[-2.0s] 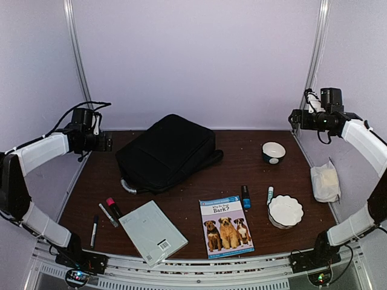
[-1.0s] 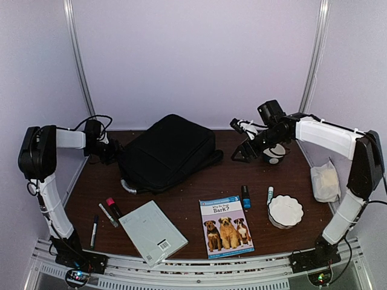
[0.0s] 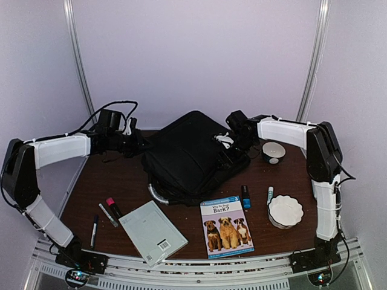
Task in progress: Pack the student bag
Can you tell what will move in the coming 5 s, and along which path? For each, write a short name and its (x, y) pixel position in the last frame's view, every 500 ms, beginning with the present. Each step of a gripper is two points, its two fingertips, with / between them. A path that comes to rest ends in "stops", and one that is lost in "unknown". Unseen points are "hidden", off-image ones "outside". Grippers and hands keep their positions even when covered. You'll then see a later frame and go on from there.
black backpack: (192, 159) (185, 163) (183, 164) (183, 164) (183, 164) (184, 162) (180, 164) (177, 165) stops
robot's left gripper: (152, 146)/(153, 146) (143, 153)/(144, 152) (138, 154)/(148, 158) (166, 178)/(168, 188) (174, 195)/(174, 203) (178, 194)/(178, 194) (190, 176)/(190, 176) (199, 177)/(199, 177) (196, 165)/(202, 176) (183, 145)/(196, 156) (182, 158)/(194, 165)
robot's right gripper: (218, 169)/(228, 162) (225, 163)/(237, 156) (233, 171)/(244, 165) (232, 176)/(242, 170) (231, 175)/(241, 170) (230, 174)/(241, 168) (221, 163)/(231, 160) (212, 152)/(222, 149) (241, 129)/(253, 124) (282, 152)/(295, 145) (300, 167)/(313, 160)

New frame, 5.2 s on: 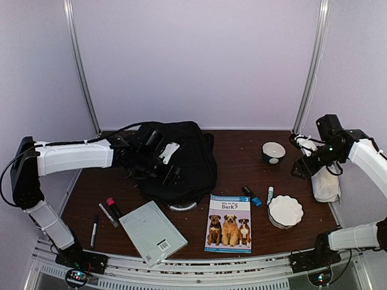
dog picture book: (229, 224) (229, 224) (229, 224) (228, 223) (226, 222) (226, 219) (226, 217) (224, 210) (216, 181) (210, 148) (213, 136)
robot's left gripper: (175, 177)/(186, 183) (187, 198)/(198, 200) (199, 203)/(210, 204) (203, 204)/(214, 204) (205, 207)/(216, 206) (211, 201)/(217, 200) (215, 203)/(218, 202) (215, 202)/(215, 202) (199, 163)/(199, 163) (193, 133)/(193, 133) (193, 123)/(193, 123)
robot's right gripper: (291, 173)/(303, 164) (260, 216)/(262, 199) (249, 232)/(248, 215) (247, 233)/(245, 220) (244, 232)/(242, 221) (244, 232)/(242, 221) (244, 232)/(241, 221) (244, 231)/(242, 219) (253, 169)/(261, 153) (234, 150)/(240, 144) (221, 149)/(221, 147)

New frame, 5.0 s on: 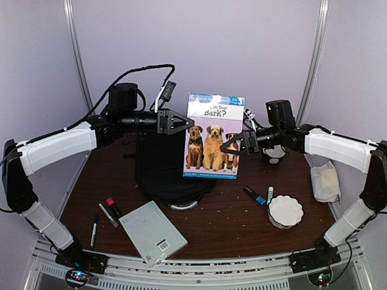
dog picture book: (213, 136) (203, 133) (200, 133) (200, 133) (200, 128) (201, 126) (200, 130) (201, 130) (237, 122) (250, 123) (252, 127)
robot's left gripper: (193, 123)/(193, 123) (181, 122)/(181, 122) (178, 123)/(181, 122) (189, 135)/(192, 132) (194, 129)/(194, 129) (195, 127)/(195, 127) (192, 130)/(192, 130) (182, 140)/(187, 138) (174, 174)/(182, 182) (181, 189)/(186, 201) (178, 189)/(180, 196)
robot's right gripper: (221, 149)/(221, 147) (220, 156)/(217, 156) (214, 154)/(214, 154) (214, 152)/(214, 152) (216, 146)/(217, 147) (214, 150)/(213, 152) (215, 152)/(215, 152) (219, 152)/(219, 152) (255, 145)/(256, 144) (268, 147)/(269, 146) (268, 150)/(268, 150)

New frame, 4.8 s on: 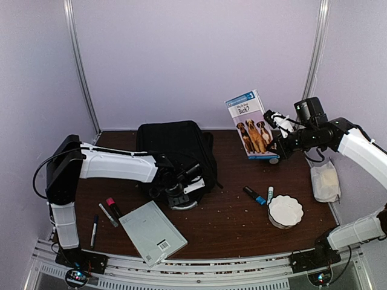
black backpack: (176, 163) (176, 163) (177, 157) (176, 155) (176, 154) (177, 155) (179, 156) (181, 159) (183, 161) (188, 160) (190, 162)
dog picture book: (252, 126) (253, 129) (252, 115) (238, 144) (224, 172) (210, 178) (197, 181) (189, 176) (191, 173) (197, 169) (197, 170)
robot's left gripper: (177, 190)/(181, 201) (179, 188)/(179, 188) (176, 153)/(176, 153) (174, 140)/(174, 140) (178, 141)/(178, 141) (181, 139)/(181, 139) (182, 133)/(182, 133) (185, 141)/(185, 141) (185, 143)/(185, 143) (188, 143)/(188, 143) (189, 142)/(189, 142)
robot's right gripper: (268, 148)/(268, 147) (268, 151)/(269, 150) (267, 139)/(267, 139) (254, 166)/(254, 166) (233, 189)/(233, 189) (228, 196)/(228, 196) (210, 190)/(210, 191) (200, 185)/(200, 185) (197, 176)/(200, 180) (200, 169)/(213, 179) (204, 175)/(217, 181)

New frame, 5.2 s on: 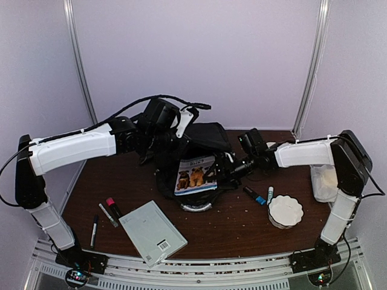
dog picture book: (197, 171) (199, 169) (196, 172) (196, 172) (196, 170) (195, 166) (195, 163) (196, 162) (198, 159) hidden hidden
robot's left gripper: (188, 142)/(188, 142) (186, 142)/(186, 142) (187, 143)/(187, 143) (189, 143)/(189, 143) (192, 145)/(192, 145) (193, 147)/(193, 147) (193, 148)/(193, 148) (193, 148)/(193, 148) (199, 160)/(199, 160) (183, 178)/(192, 182) (135, 208)/(148, 208)
robot's right gripper: (204, 178)/(213, 187) (219, 175)/(228, 178) (223, 183)/(224, 182) (209, 199)/(210, 189) (204, 197)/(204, 189) (200, 185)/(200, 182) (198, 177)/(198, 174) (204, 184)/(204, 177) (221, 198)/(222, 190) (220, 210)/(221, 202) (189, 212)/(191, 204)

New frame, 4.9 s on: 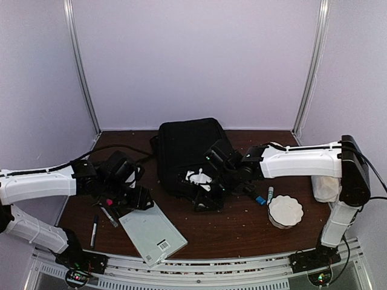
pale grey notebook: (153, 233) (153, 233) (154, 233) (157, 231) (159, 229) (161, 227) (166, 225) (170, 226) (172, 229) stops
robot's left gripper: (140, 203)/(153, 204) (123, 225)/(137, 221) (127, 234)/(138, 228) (133, 232)/(143, 226) (134, 230)/(147, 223) (136, 232)/(147, 224) (145, 227)/(153, 222) (151, 224)/(157, 220) (151, 229)/(157, 225) (145, 226)/(152, 223) (150, 227)/(156, 224)
robot's right gripper: (194, 211)/(196, 204) (180, 227)/(183, 219) (177, 233)/(180, 226) (177, 228)/(180, 226) (182, 222)/(183, 222) (183, 221)/(183, 221) (183, 220)/(187, 220) (186, 221)/(192, 220) (171, 208)/(175, 206) (186, 217)/(192, 212) (189, 226)/(196, 219)

